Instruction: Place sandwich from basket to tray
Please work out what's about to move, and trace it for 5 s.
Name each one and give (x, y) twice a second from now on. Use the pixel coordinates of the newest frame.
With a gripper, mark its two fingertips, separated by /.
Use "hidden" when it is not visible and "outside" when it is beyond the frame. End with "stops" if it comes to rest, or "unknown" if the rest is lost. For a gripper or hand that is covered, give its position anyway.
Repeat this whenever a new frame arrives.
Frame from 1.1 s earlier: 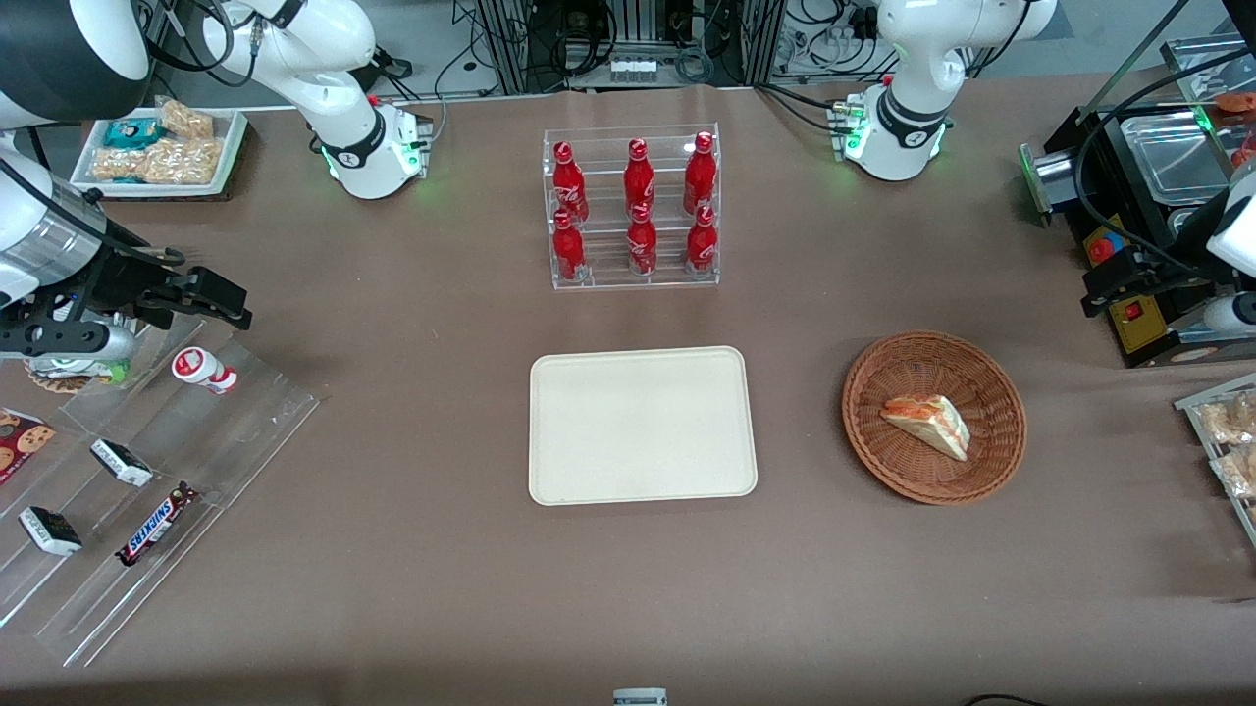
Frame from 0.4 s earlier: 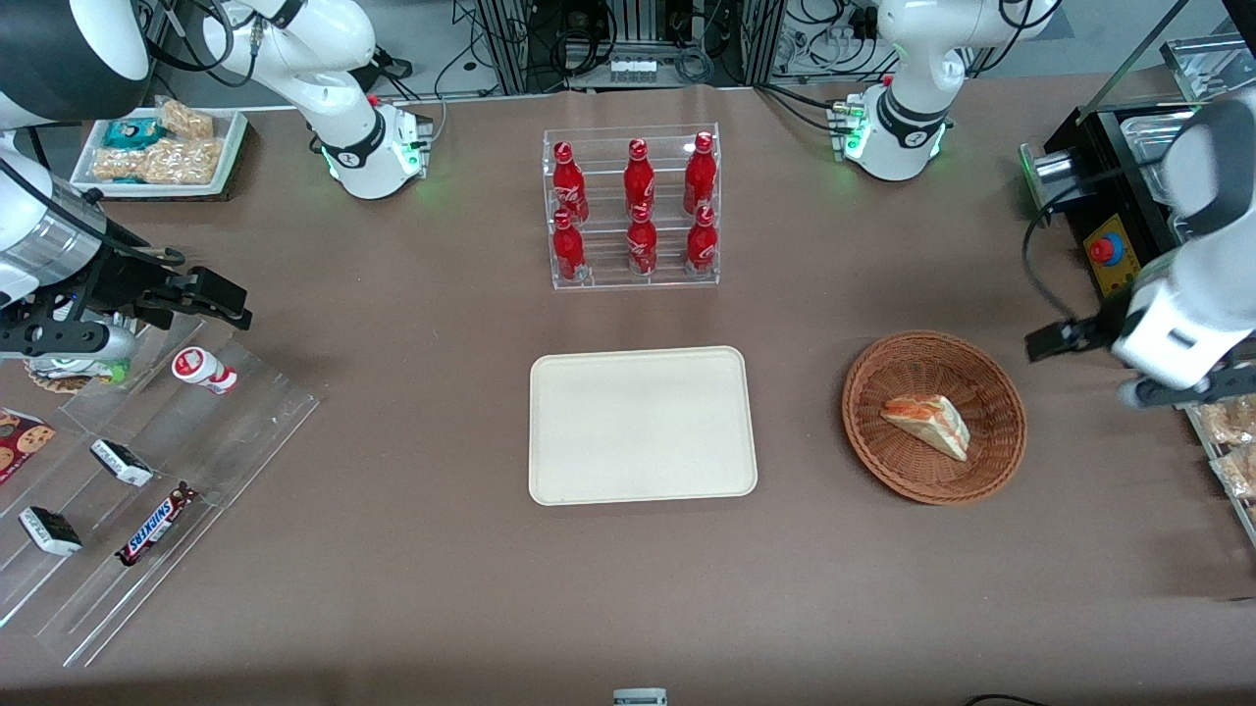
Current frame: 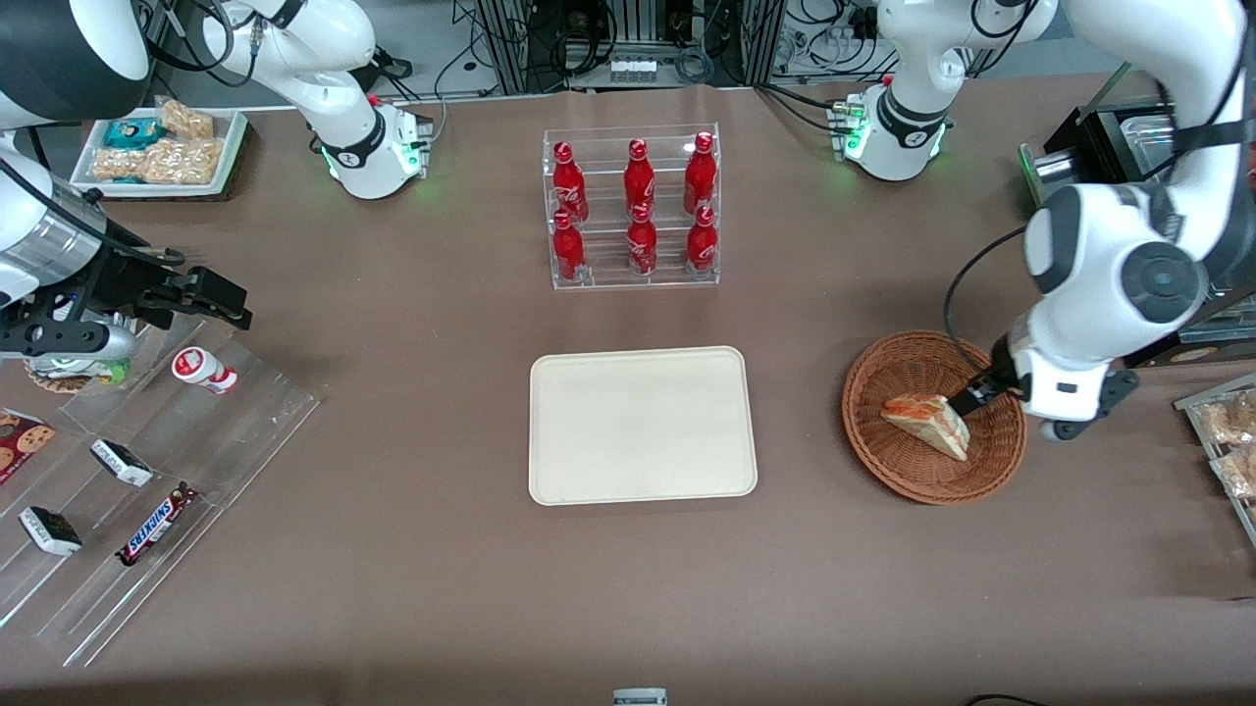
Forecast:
triangular sandwich: (930, 422) (930, 422) (931, 423) (937, 423) (890, 424) (796, 428) (701, 432) (656, 433) stops
gripper: (956, 405)/(1001, 370) (927, 409)/(965, 370) (919, 426)/(948, 390) (936, 419)/(945, 408) (904, 395)/(908, 392) (699, 367)/(703, 365) (649, 395)/(653, 394) (625, 399)/(666, 394) (751, 412)/(815, 381) (978, 349)/(1049, 317) (1038, 282)/(1118, 272)

